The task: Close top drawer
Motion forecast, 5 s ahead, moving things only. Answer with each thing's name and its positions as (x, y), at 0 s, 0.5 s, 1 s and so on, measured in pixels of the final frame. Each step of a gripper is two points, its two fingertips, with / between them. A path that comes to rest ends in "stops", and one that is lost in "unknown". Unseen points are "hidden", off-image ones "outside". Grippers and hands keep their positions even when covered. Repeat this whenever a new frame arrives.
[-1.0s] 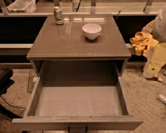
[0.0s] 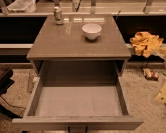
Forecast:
gray top drawer: (79, 94) (79, 94) (79, 94) (79, 94) (79, 94) (79, 94) (79, 93) (78, 88) (78, 83) (79, 75) (79, 71)
robot gripper with yellow fingers: (151, 52)/(154, 102) (151, 86)/(150, 115) outside outside outside (117, 131)/(117, 132) (109, 126)/(109, 129) (105, 120)/(105, 123) (101, 114)/(101, 117) (96, 103)/(95, 105) (94, 95)/(94, 98)

